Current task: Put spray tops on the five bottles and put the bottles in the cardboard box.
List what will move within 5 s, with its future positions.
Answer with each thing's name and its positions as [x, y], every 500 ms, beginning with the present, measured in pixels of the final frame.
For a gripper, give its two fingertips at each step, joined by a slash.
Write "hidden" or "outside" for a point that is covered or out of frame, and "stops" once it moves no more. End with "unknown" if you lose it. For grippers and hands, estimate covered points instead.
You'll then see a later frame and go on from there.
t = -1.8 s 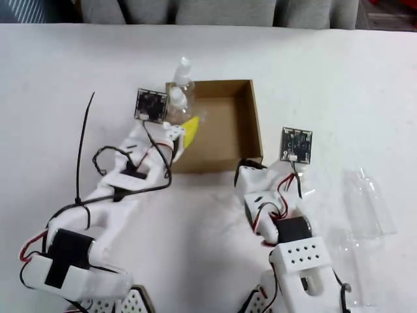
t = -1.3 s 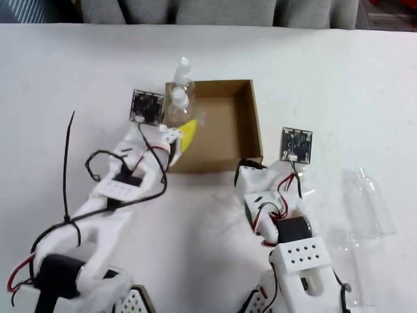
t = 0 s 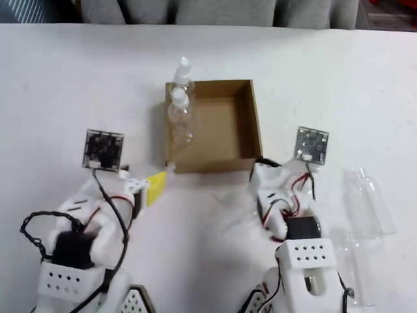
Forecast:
clear plastic bottle: [356, 271] [356, 271] hidden hidden hidden hidden [207, 198] [195, 202] [197, 201] [200, 202] [200, 207]
left gripper: [126, 167]/[166, 171] [111, 182]/[148, 185] [109, 186]/[146, 189] [112, 187]/[133, 191] [114, 188]/[123, 192] [114, 188]/[122, 191] [114, 188]/[122, 190] [114, 188]/[122, 190] [127, 185]/[137, 185] [150, 186]/[163, 185] [170, 193]/[197, 196]
right gripper: [255, 162]/[261, 160] [307, 188]/[317, 185] [333, 228]/[350, 228] [339, 252]/[363, 254] [331, 247]/[356, 248] [279, 219]/[305, 213] [208, 205]/[231, 192] [183, 209]/[205, 193] [196, 205]/[220, 192] [208, 202]/[233, 191] [209, 202]/[233, 191]

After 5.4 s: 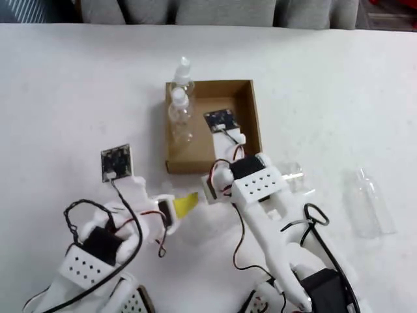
clear plastic bottle: [199, 208] [193, 210] [189, 211] [181, 209] [159, 206] [153, 206] [152, 208] [151, 209] stops
left gripper: [163, 190]/[198, 193] [170, 197]/[201, 198] [174, 201]/[203, 200] [162, 201]/[186, 198] [142, 198]/[165, 192] [136, 198]/[162, 193] [134, 199]/[162, 195] [133, 199]/[163, 197] [137, 197]/[168, 194] [139, 195]/[166, 191] [135, 197]/[164, 196]

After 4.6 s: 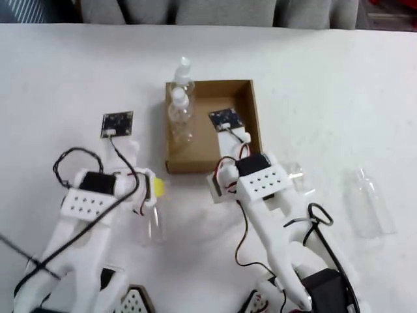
clear plastic bottle: [151, 209] [150, 212] [150, 212] [150, 212] [150, 212] [150, 212] [150, 211] [143, 204] [130, 180] [120, 168] [121, 169]
left gripper: [139, 194]/[165, 190] [134, 198]/[164, 197] [134, 198]/[164, 197] [132, 206]/[173, 201] [132, 207]/[171, 203] [133, 206]/[172, 201] [133, 204]/[170, 200] [130, 196]/[159, 193] [116, 172]/[143, 167] [105, 163]/[131, 157] [105, 164]/[131, 158]
right gripper: [216, 202]/[238, 191] [217, 202]/[239, 192] [217, 202]/[239, 192] [217, 202]/[239, 192] [217, 202]/[239, 192] [217, 202]/[239, 192] [217, 202]/[239, 192] [218, 202]/[240, 192] [227, 203]/[248, 194] [248, 209]/[267, 204] [262, 207]/[281, 205]

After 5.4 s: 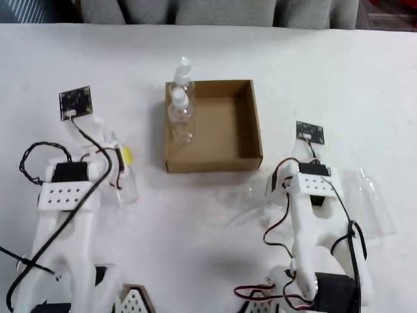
clear plastic bottle: [121, 170] [121, 170] [122, 171] [122, 173] [122, 174] [122, 173] [122, 172] [122, 172] [122, 172] [120, 164] [130, 159]
white spray top: hidden hidden [284, 247] [284, 247] [284, 247] [284, 247] [284, 247] [284, 247] [283, 249] [278, 255] [275, 258]
left gripper: [106, 165]/[132, 158] [106, 166]/[132, 159] [106, 166]/[132, 160] [107, 167]/[133, 162] [107, 168]/[133, 163] [107, 168]/[133, 162] [107, 167]/[133, 161] [107, 166]/[133, 160] [107, 166]/[133, 160] [105, 156]/[133, 150] [113, 148]/[144, 145]
right gripper: [274, 205]/[292, 205] [303, 205]/[320, 208] [332, 205]/[349, 211] [329, 214]/[346, 220] [307, 219]/[325, 223] [297, 213]/[316, 216] [295, 205]/[314, 207] [294, 202]/[313, 203] [295, 205]/[310, 206] [310, 192]/[323, 195] [318, 168]/[336, 172]

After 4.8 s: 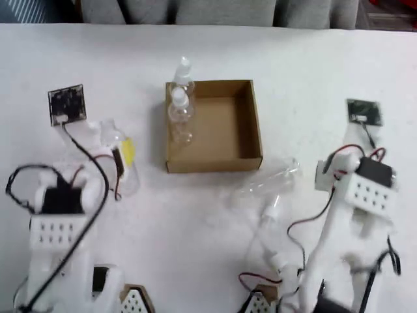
clear plastic bottle: [119, 158] [146, 159] [173, 160] [182, 167] [186, 173] stops
white spray top: hidden hidden [330, 108] [270, 98] [207, 88] [196, 87] [195, 86] [197, 85] [199, 83] [195, 105] [191, 126]
left gripper: [103, 149]/[132, 142] [129, 148]/[162, 150] [155, 147]/[192, 158] [167, 153]/[202, 167] [173, 160]/[205, 175] stops
right gripper: [320, 183]/[334, 186] [315, 144]/[340, 149] [310, 106]/[347, 112] [250, 91]/[287, 90] [188, 83]/[223, 75] [177, 83]/[209, 73] [177, 82]/[208, 73] [179, 81]/[210, 71] [181, 79]/[213, 70] [179, 100]/[209, 87] [178, 120]/[204, 105]

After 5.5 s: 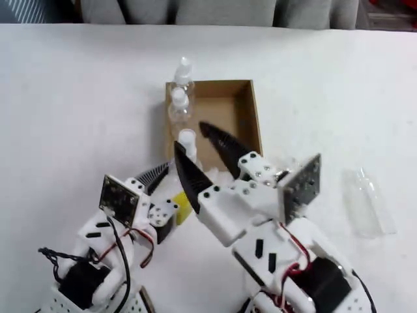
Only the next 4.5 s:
clear plastic bottle: [184, 176] [177, 167] [172, 149] [184, 136] [230, 136] [231, 138] [217, 136] [195, 131] [184, 131] [182, 134]
white spray top: [187, 147] [176, 140] [165, 128] [178, 113] [228, 97] [225, 104] [209, 107] [188, 103] [179, 105] [178, 109]
left gripper: [171, 162]/[205, 177] [161, 155]/[197, 166] [153, 137]/[192, 145] [168, 123]/[205, 130] [214, 117]/[248, 126] [214, 121]/[248, 130] [201, 120]/[235, 128] [180, 115]/[214, 120] [169, 118]/[203, 121] [167, 123]/[201, 126]
right gripper: [176, 141]/[200, 123] [251, 149]/[263, 146] [248, 160]/[256, 160] [246, 167]/[252, 167] [237, 166]/[244, 166] [240, 163]/[246, 163] [242, 165]/[248, 164] [241, 170]/[248, 170] stops

